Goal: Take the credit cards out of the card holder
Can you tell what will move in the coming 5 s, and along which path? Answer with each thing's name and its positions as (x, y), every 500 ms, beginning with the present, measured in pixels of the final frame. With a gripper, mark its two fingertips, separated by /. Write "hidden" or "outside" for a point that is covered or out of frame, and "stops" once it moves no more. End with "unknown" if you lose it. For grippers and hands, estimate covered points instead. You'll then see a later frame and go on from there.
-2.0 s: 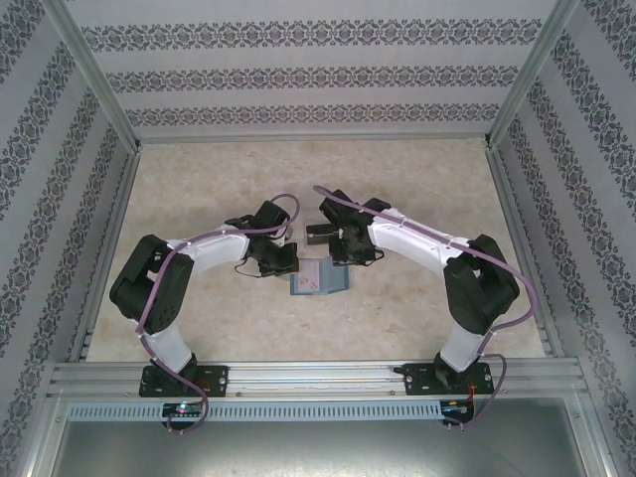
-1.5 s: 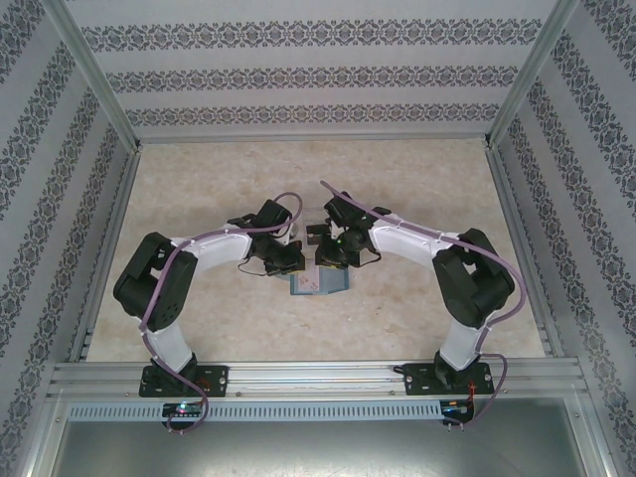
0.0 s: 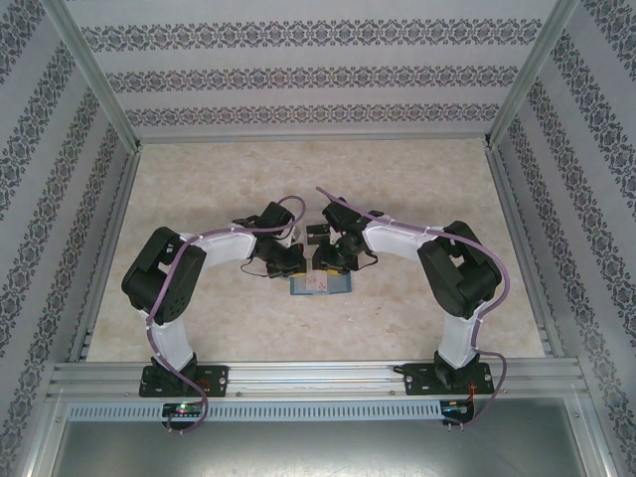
pink floral credit card: (316, 274) (316, 274) (316, 274) (315, 274) (318, 273) (325, 273) (329, 275) (327, 275) (326, 275) (328, 273) (331, 258)
robot's right gripper: (318, 269)/(328, 271) (317, 269)/(329, 272) (316, 270)/(326, 273) (317, 269)/(321, 271) (322, 267)/(324, 268) (332, 266)/(334, 266) (331, 270)/(337, 271) (329, 270)/(334, 271) (330, 269)/(331, 270) (331, 266)/(332, 266) (329, 246)/(329, 246)

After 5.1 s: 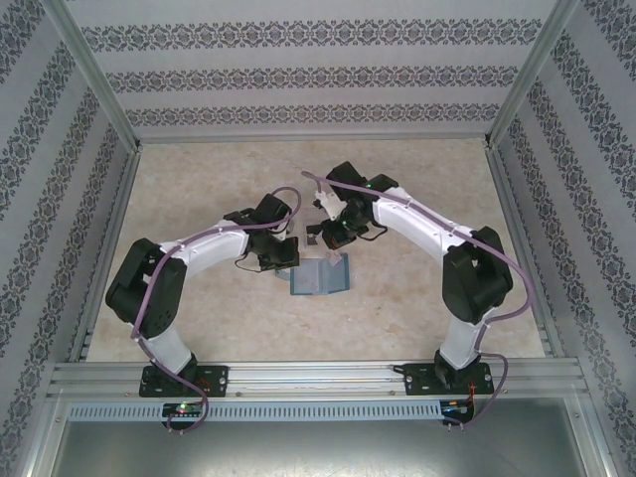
pink floral credit card: (332, 254) (332, 221) hidden hidden (327, 220) (326, 220) (326, 221) (326, 221) (326, 221) hidden (326, 221)
robot's left gripper: (296, 265)/(296, 265) (290, 269)/(290, 269) (285, 271)/(285, 271) (284, 270)/(284, 270) (283, 271)/(284, 271) (283, 271)/(283, 271) (283, 271)/(283, 271) (286, 272)/(286, 272) (290, 266)/(292, 266) (292, 265)/(292, 265) (294, 271)/(294, 271)
robot's right gripper: (330, 244)/(330, 243) (331, 224)/(331, 223) (325, 205)/(324, 204) (323, 212)/(323, 211) (328, 220)/(328, 220) (328, 223)/(327, 219) (328, 210)/(328, 206) (326, 212)/(327, 209) (326, 223)/(326, 222) (316, 242)/(317, 242) (309, 257)/(312, 258)

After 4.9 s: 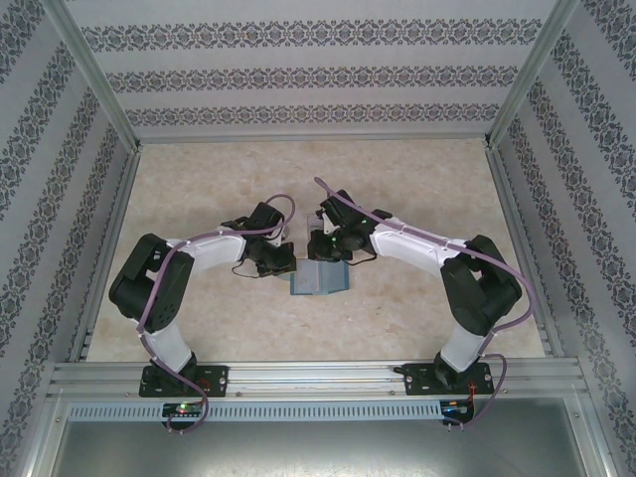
robot's right gripper: (310, 256)/(314, 256) (306, 265)/(310, 266) (307, 273)/(312, 274) (308, 273)/(317, 275) (307, 273)/(322, 275) (304, 273)/(322, 275) (313, 274)/(321, 275) (318, 271)/(322, 271) (336, 274)/(343, 273) (347, 264)/(351, 264) (338, 253)/(339, 253)

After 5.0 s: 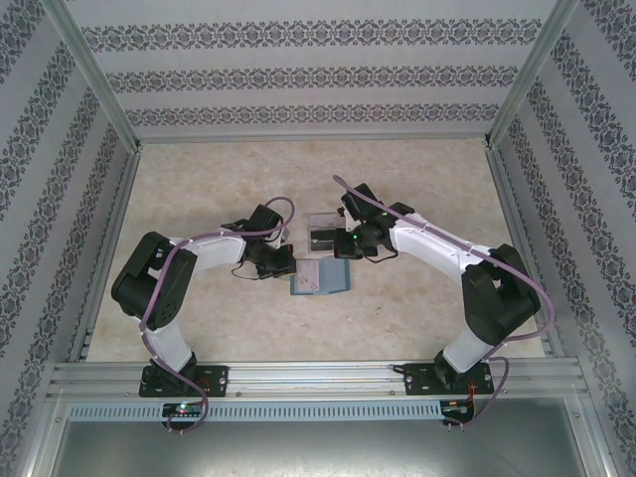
robot's right gripper: (338, 254)/(339, 254) (321, 270)/(322, 270) (328, 274)/(329, 274) (317, 271)/(324, 272) (311, 272)/(320, 274) (313, 272)/(318, 273) (312, 271)/(322, 272) (313, 269)/(324, 270) (315, 270)/(326, 272) (317, 266)/(328, 268) (315, 271)/(325, 273)

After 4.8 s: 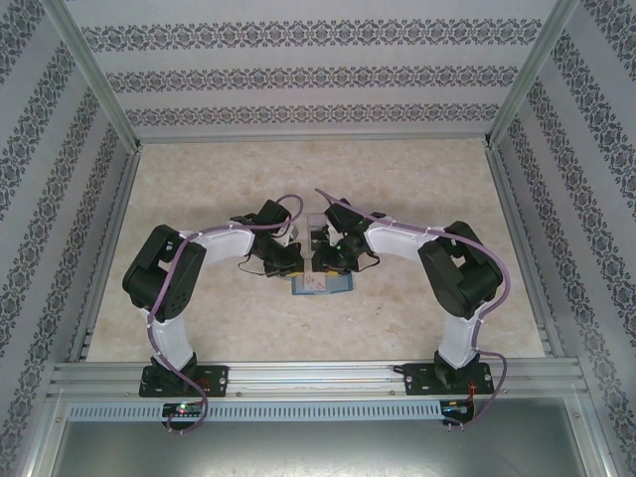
pink floral credit card: (315, 274) (314, 274) (315, 274) (315, 273) (318, 274) (328, 273) (332, 273) (327, 274) (326, 274) (328, 273) (334, 257)
robot's right gripper: (316, 271)/(326, 272) (315, 271)/(326, 273) (315, 271)/(325, 273) (319, 268)/(321, 269) (327, 269)/(327, 269) (337, 268)/(338, 268) (340, 267)/(341, 267) (331, 267)/(335, 267) (327, 269)/(330, 269) (330, 266)/(331, 266) (336, 254)/(337, 254)

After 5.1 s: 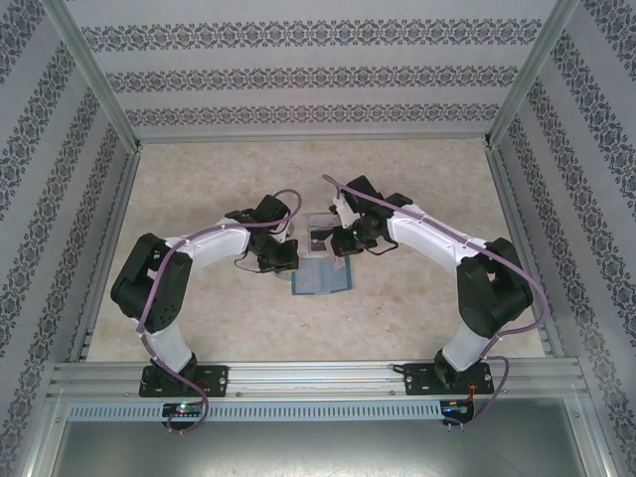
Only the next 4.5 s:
pink floral credit card: (335, 253) (340, 242) (337, 227) (333, 218) (328, 219) (327, 222) (327, 222) hidden hidden hidden
robot's left gripper: (296, 269)/(296, 269) (289, 273)/(289, 273) (282, 269)/(283, 269) (278, 267)/(279, 267) (276, 266)/(277, 266) (276, 266)/(276, 265) (276, 266)/(277, 266) (280, 265)/(281, 265) (288, 265)/(289, 265) (295, 265)/(296, 265)
robot's right gripper: (336, 251)/(337, 251) (344, 243)/(345, 242) (341, 224)/(341, 223) (332, 211)/(332, 210) (328, 219)/(328, 218) (328, 225)/(328, 222) (331, 216)/(331, 211) (326, 221)/(327, 216) (322, 232)/(325, 230) (311, 243)/(313, 243)

